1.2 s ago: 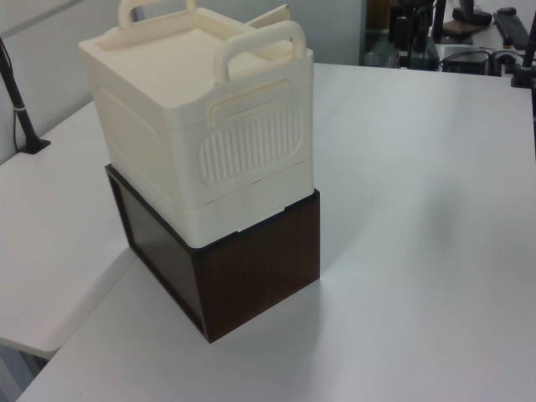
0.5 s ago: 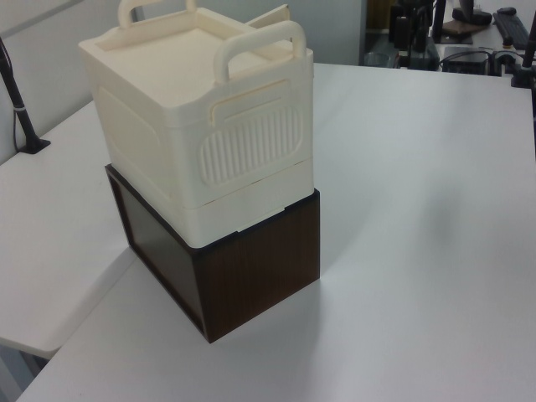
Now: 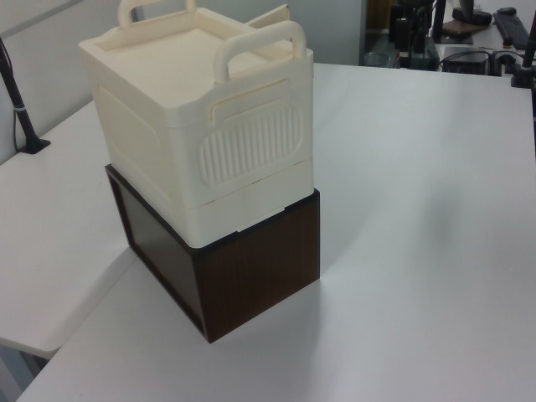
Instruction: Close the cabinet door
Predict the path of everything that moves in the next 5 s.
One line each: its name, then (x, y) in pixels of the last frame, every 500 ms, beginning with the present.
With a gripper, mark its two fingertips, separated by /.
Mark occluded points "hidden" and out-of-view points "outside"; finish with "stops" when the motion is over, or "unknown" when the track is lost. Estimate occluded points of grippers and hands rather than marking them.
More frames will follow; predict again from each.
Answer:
gripper: (418, 53)/(405, 67) (412, 65)/(410, 68) (407, 66)/(407, 66) (352, 31)/(352, 31) outside outside (267, 1)/(266, 1) (275, 6)/(275, 7) (274, 1)/(274, 1) outside (268, 3)/(268, 3)

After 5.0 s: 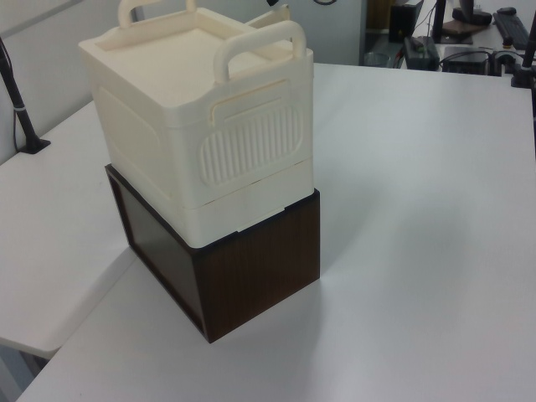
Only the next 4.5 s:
cream plastic cabinet door: (253, 55) (261, 58) (273, 64) (277, 74) (273, 86) hidden hidden hidden hidden hidden
gripper: (268, 2)/(268, 3) (280, 10)/(280, 10) (299, 20)/(298, 20) (323, 56)/(323, 56) (322, 73)/(322, 73) (297, 76)/(297, 76) (290, 82)/(290, 82) (339, 81)/(339, 81) (376, 89)/(376, 89) (395, 70)/(387, 81)

